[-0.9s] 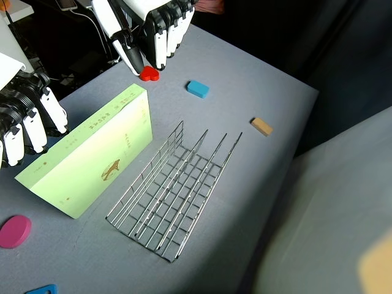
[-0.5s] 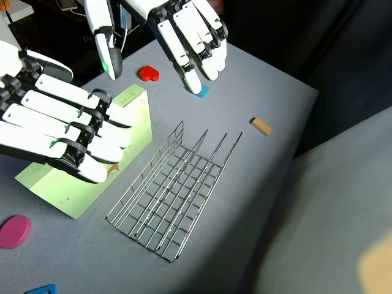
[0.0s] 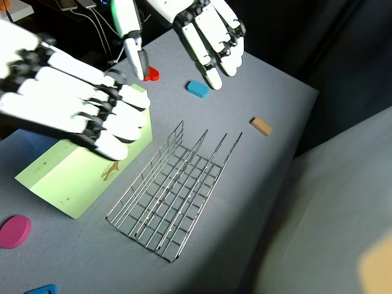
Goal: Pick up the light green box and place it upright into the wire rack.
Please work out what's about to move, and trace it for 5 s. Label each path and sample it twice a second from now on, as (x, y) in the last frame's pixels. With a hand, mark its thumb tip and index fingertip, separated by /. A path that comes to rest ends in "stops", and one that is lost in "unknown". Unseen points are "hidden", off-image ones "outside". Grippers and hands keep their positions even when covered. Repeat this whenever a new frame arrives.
light green box: (92, 152) (92, 152) (92, 152) (92, 152) (92, 152) (85, 151) (86, 145) (96, 136) (110, 134) (131, 142) (152, 150)
left white robot hand: (83, 80)/(146, 104) (93, 92)/(155, 107) (100, 105)/(160, 115) (99, 114)/(159, 123) (100, 118)/(138, 125) (94, 118)/(123, 122) (97, 100)/(133, 106) (107, 74)/(152, 82) (121, 67)/(168, 76) (141, 90)/(179, 96) (160, 112)/(191, 117)
right white robot hand: (143, 78)/(217, 88) (161, 76)/(232, 84) (177, 73)/(243, 80) (182, 72)/(245, 79) (182, 72)/(246, 78) (183, 71)/(246, 78) (183, 71)/(245, 77) (183, 70)/(244, 77) stops

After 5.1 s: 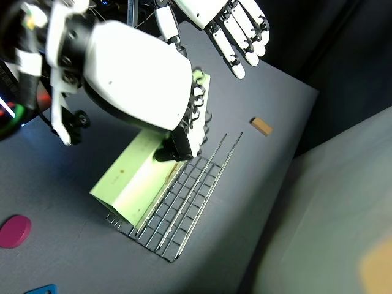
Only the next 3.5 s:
light green box: (156, 151) (160, 157) (163, 163) (164, 165) (163, 164) stops
left white robot hand: (164, 116)/(194, 121) (166, 124)/(193, 131) (168, 132)/(193, 141) (166, 135)/(201, 146) (157, 129)/(214, 144) (131, 120)/(189, 141) (93, 121)/(127, 146) (54, 123)/(64, 150)
right white robot hand: (184, 71)/(241, 77) (187, 77)/(245, 84) (189, 82)/(248, 91) (192, 89)/(251, 98) (188, 98)/(246, 108) (180, 102)/(231, 111) (171, 96)/(212, 101) (162, 91)/(194, 91)

